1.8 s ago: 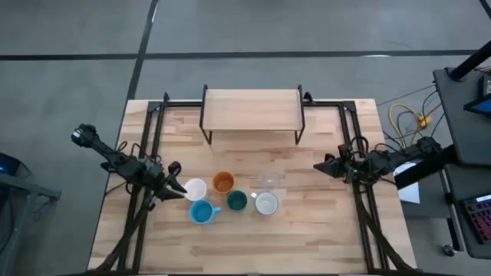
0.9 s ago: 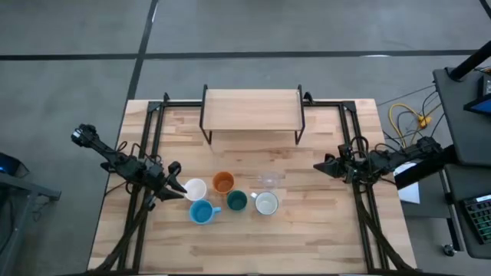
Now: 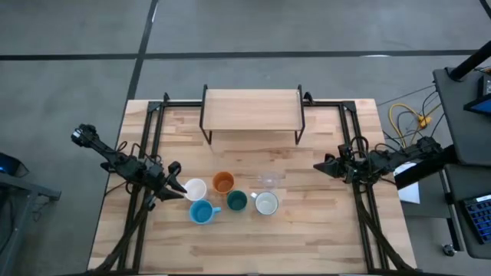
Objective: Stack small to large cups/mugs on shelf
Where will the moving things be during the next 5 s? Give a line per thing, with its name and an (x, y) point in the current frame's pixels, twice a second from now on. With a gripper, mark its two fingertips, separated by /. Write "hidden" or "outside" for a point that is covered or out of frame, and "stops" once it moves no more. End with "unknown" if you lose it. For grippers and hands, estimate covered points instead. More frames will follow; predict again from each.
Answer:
robot's left gripper: (188, 195)/(186, 199) (188, 195)/(186, 199) (188, 195)/(186, 199) (188, 192)/(186, 196) (157, 125)/(157, 127) (173, 131)/(174, 136) (188, 146)/(189, 159) (196, 166)/(196, 183) (198, 167)/(197, 184) stops
robot's right gripper: (313, 166)/(313, 166) (313, 154)/(313, 154) (314, 148)/(314, 148) (328, 136)/(328, 136) (362, 108)/(358, 105) (322, 110)/(324, 108) (303, 154)/(307, 146) (289, 176)/(289, 162) (279, 191)/(277, 180) (262, 187)/(263, 176) (258, 183)/(259, 172)

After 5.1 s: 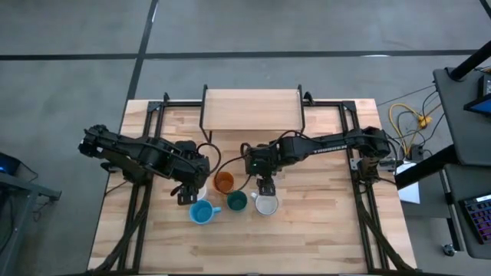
clear glass cup: (269, 181) (269, 181) (269, 181) (270, 181) (270, 180) (270, 178) (271, 174) (271, 159) (276, 137) (285, 115) (288, 102)
robot's right gripper: (257, 183)/(256, 172) (261, 182)/(262, 172) (256, 181)/(257, 173) (258, 182)/(259, 174) (258, 180)/(258, 176) (258, 179)/(258, 179) (261, 178)/(261, 178) (255, 158)/(255, 157) (264, 130)/(265, 130) (275, 107)/(275, 107) (279, 88)/(279, 88)

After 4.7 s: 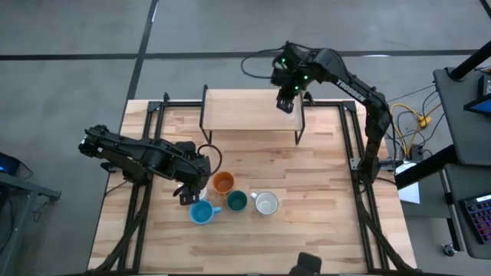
clear glass cup: (288, 107) (288, 99) (288, 91) (289, 91) (290, 91) (291, 91) (290, 92) hidden hidden (290, 92) (290, 92)
robot's left gripper: (199, 169)/(200, 185) (200, 168)/(203, 185) (201, 167)/(204, 184) (201, 167)/(204, 184) (201, 167)/(204, 184) (201, 167)/(204, 184) (201, 167)/(204, 184) (197, 166)/(200, 182) (190, 165)/(194, 180) (190, 180)/(193, 195) (194, 184)/(197, 199)
robot's right gripper: (278, 99)/(278, 99) (281, 85)/(281, 85) (280, 86)/(280, 86) (283, 79)/(283, 79) (284, 81)/(284, 81) (284, 82)/(285, 81) (279, 78)/(284, 73) (275, 83)/(280, 78) (254, 147)/(257, 138) (250, 164)/(253, 155) (248, 171)/(252, 161)

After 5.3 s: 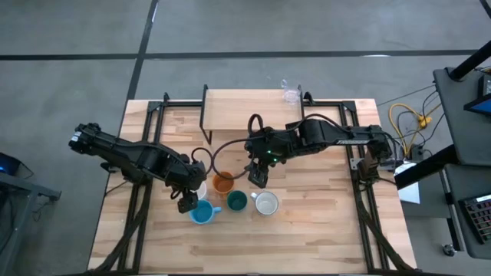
plain white mug: (194, 189) (194, 189) (194, 189) (196, 189) (196, 189) (197, 185) (201, 164) (215, 135) (217, 107) (217, 102) (218, 103)
robot's left gripper: (194, 185)/(196, 200) (177, 174)/(176, 189) (183, 180)/(181, 195) (184, 182)/(182, 195) (183, 189)/(183, 190) (184, 184)/(184, 185) (182, 167)/(181, 169) (201, 130)/(200, 131) (207, 103)/(207, 105) (204, 100)/(204, 101) (204, 100)/(204, 101)
robot's right gripper: (246, 167)/(250, 158) (247, 171)/(250, 161) (246, 163)/(250, 153) (246, 160)/(249, 150) (248, 156)/(252, 146) (248, 155)/(252, 146) (248, 153)/(252, 143) (247, 152)/(251, 142) (251, 143)/(255, 134) (251, 140)/(255, 130) (254, 138)/(257, 129)

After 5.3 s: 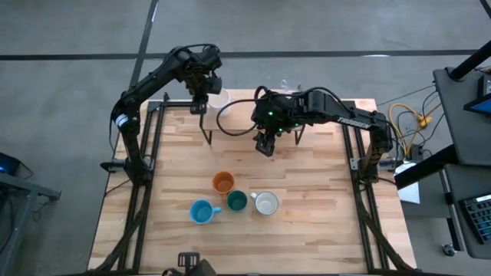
robot's left gripper: (205, 100)/(205, 102) (205, 99)/(205, 103) (197, 87)/(198, 91) (199, 144)/(199, 149) (197, 179)/(196, 184) (195, 183)/(194, 188) (193, 180)/(193, 185) (196, 166)/(196, 172) (209, 191)/(207, 196) (193, 172)/(193, 177) (199, 185)/(199, 190)
robot's right gripper: (255, 139)/(258, 129) (255, 139)/(258, 129) (250, 137)/(253, 129) (254, 161)/(256, 152) (248, 176)/(251, 167) (247, 176)/(250, 167) (247, 157)/(249, 149) (230, 176)/(230, 168) (252, 134)/(256, 126) (249, 185)/(249, 175) (234, 195)/(233, 185)

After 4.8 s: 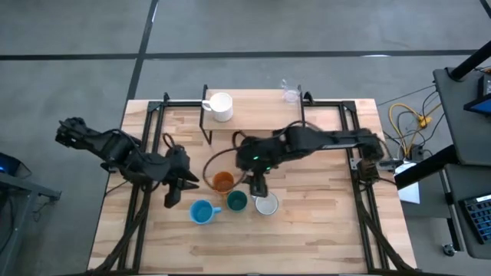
robot's left gripper: (198, 182)/(198, 186) (190, 186)/(190, 191) (177, 176)/(177, 180) (176, 178)/(176, 183) (177, 179)/(177, 183) (177, 179)/(177, 183) (177, 180)/(177, 184) stops
robot's right gripper: (243, 182)/(243, 172) (230, 214)/(228, 204) (212, 209)/(212, 199) (210, 212)/(211, 202) (214, 220)/(215, 212) (218, 215)/(219, 207) (218, 212)/(218, 203) (222, 211)/(220, 202) (223, 209)/(220, 200) (220, 210)/(217, 201) (217, 214)/(214, 205)

